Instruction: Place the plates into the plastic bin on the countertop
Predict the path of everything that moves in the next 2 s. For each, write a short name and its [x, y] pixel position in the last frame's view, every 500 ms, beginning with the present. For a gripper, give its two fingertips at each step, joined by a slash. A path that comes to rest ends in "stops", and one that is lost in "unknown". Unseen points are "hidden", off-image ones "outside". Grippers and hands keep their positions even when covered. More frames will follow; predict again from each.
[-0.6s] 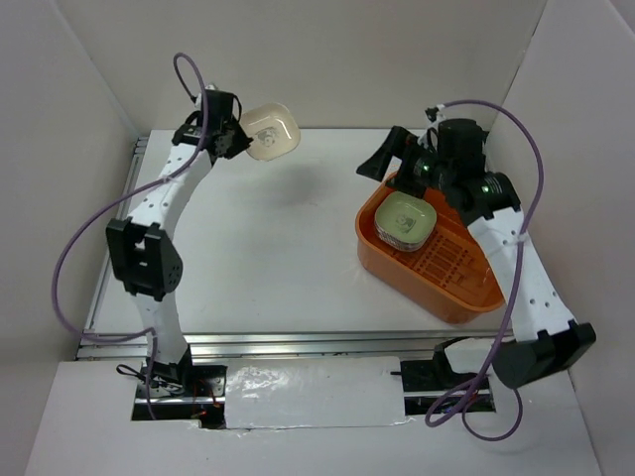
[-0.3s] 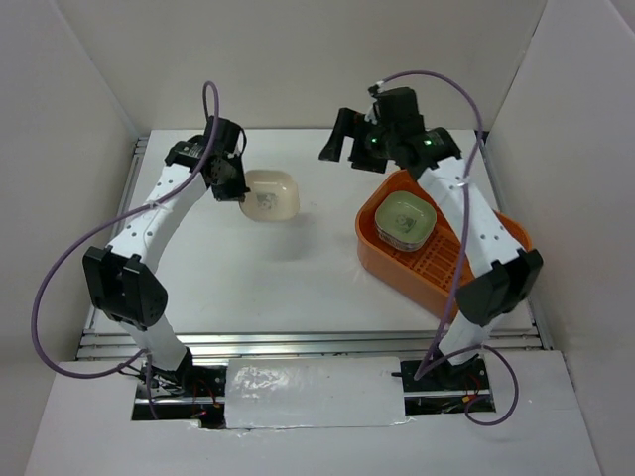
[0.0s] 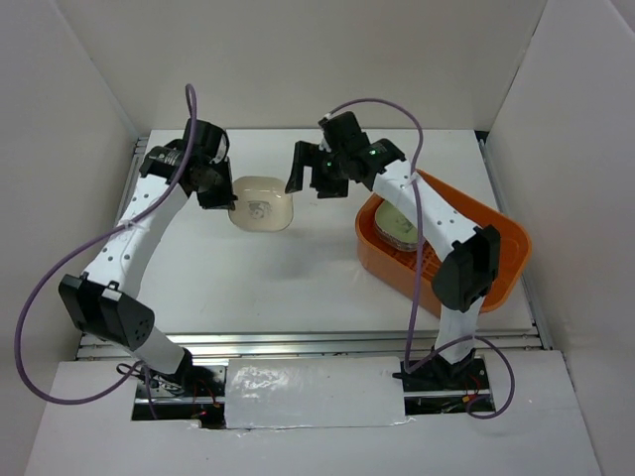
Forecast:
cream square plate: [261, 204] [328, 192] [385, 201] [411, 219] [405, 216]
robot's left gripper: [234, 207]/[234, 207] [212, 195]/[247, 188] [170, 178]/[207, 163] [186, 190]/[221, 177] [161, 190]/[199, 175]
robot's right gripper: [288, 190]/[319, 195] [306, 203]/[306, 203] [447, 202]/[448, 203] [432, 180]/[460, 203] [480, 199]/[519, 222]

